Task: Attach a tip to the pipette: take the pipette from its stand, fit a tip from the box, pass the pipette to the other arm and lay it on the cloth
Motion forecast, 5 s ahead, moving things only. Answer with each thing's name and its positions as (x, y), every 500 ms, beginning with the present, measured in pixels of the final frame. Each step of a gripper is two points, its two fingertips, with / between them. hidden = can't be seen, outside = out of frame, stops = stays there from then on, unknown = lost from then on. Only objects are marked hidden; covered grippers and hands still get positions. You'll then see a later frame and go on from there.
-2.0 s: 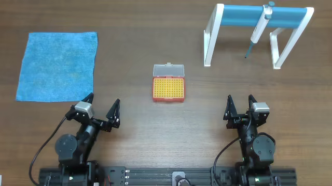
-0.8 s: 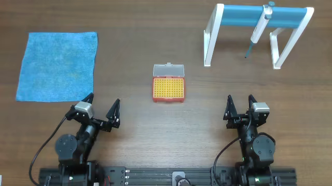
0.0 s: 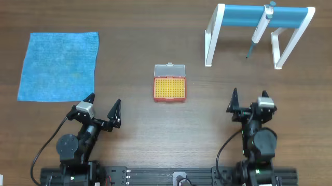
white and blue pipette: (261, 28) (261, 28) (261, 28) (261, 28) (264, 26) (252, 28) (191, 50) (175, 75) (173, 71) (170, 69) (169, 69)
blue and white pipette stand: (258, 29) (258, 29) (258, 29) (258, 28) (254, 26) (252, 23) stops
right gripper: (236, 88)/(264, 90) (238, 67)/(267, 69) (241, 46)/(270, 48) (245, 28)/(272, 30) (253, 22)/(272, 24) (243, 22)/(256, 22) (176, 48)/(192, 41) (161, 74)/(173, 69) (161, 70)/(173, 66) (158, 69)/(170, 64) (157, 70)/(169, 64)

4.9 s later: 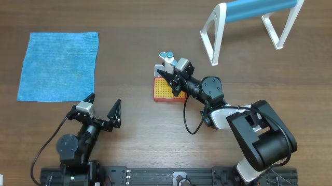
white and blue pipette: (169, 69) (170, 68) (169, 69) (168, 69) (168, 71) (167, 71) (170, 75) (170, 72) (167, 79) (163, 95) (163, 103)
yellow pipette tip: (169, 87) (169, 87) (169, 88) (169, 88) (168, 87) (168, 87) (170, 88) (171, 88) (182, 111) (184, 129) (183, 143)
left gripper: (93, 93)/(120, 99) (93, 93)/(120, 99) (93, 93)/(120, 99) (93, 93)/(120, 99) (93, 93)/(120, 99) (93, 93)/(120, 99) (93, 93)/(120, 99) (93, 93)/(120, 99) (93, 93)/(120, 99) (93, 93)/(120, 99) (110, 104)/(126, 105)
right gripper: (157, 70)/(169, 65) (158, 69)/(170, 64) (157, 71)/(169, 65) (157, 71)/(168, 66) (157, 72)/(169, 67) (156, 71)/(168, 66) (159, 76)/(170, 71) (157, 70)/(170, 66) (155, 86)/(166, 80) (155, 106)/(162, 100) (153, 114)/(160, 108)

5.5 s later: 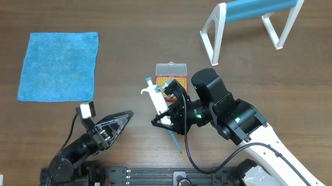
white and blue pipette: (163, 112) (155, 116) (157, 114) (160, 110) (164, 107) (163, 108) (162, 110) (156, 104) (142, 89) (88, 59) (52, 60)
yellow pipette tip: (183, 157) (181, 163) (182, 162) (183, 159) (184, 155) (184, 156) (183, 156) (180, 147) (171, 126) (118, 101) hidden
left gripper: (128, 116)/(133, 112) (142, 112)/(146, 108) (158, 94)/(160, 90) (160, 94)/(160, 92) (161, 95)/(161, 93) (162, 94)/(161, 92) (162, 92)/(162, 91) (156, 87)/(155, 85) (139, 73)/(138, 72) (84, 42)/(83, 43) (53, 45)/(47, 46)
right gripper: (151, 122)/(157, 116) (145, 128)/(150, 123) (146, 126)/(152, 121) (149, 122)/(155, 118) (152, 118)/(157, 114) (152, 120)/(157, 116) (150, 122)/(155, 117) (156, 117)/(161, 112) (173, 103)/(176, 101) (180, 96)/(181, 94) (170, 98)/(172, 96)

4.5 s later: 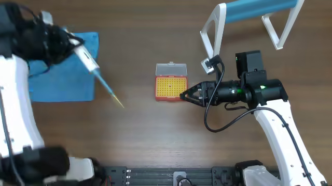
white and blue pipette: (88, 59) (52, 60) (52, 57) (59, 65) (59, 67) stops
yellow pipette tip: (118, 101) hidden hidden hidden hidden (53, 103) stops
left gripper: (84, 42)/(83, 43) (53, 45)/(47, 46) (57, 44)/(50, 44) (65, 53)/(56, 52) (63, 47)/(44, 47) (62, 41)/(32, 42) (57, 71)/(57, 73) (53, 111)/(91, 112) (71, 113)/(109, 117) (76, 111)/(112, 116) (76, 108)/(111, 111)
right gripper: (180, 96)/(181, 94) (170, 98)/(172, 96) (162, 91)/(164, 89) (162, 87)/(164, 86) (164, 86)/(167, 84) (167, 84)/(169, 83) (193, 102)/(205, 99) (224, 125)/(250, 119) (226, 122)/(250, 120) (237, 113)/(262, 113) (238, 107)/(264, 108)

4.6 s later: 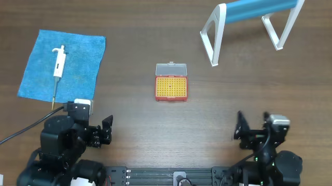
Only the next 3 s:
left gripper: (76, 111)/(112, 116) (76, 107)/(110, 110) (76, 102)/(109, 105) (76, 98)/(107, 100) (85, 94)/(111, 95) stops
right gripper: (240, 111)/(266, 112) (238, 106)/(264, 107) (236, 101)/(261, 102) (234, 96)/(259, 97) stops

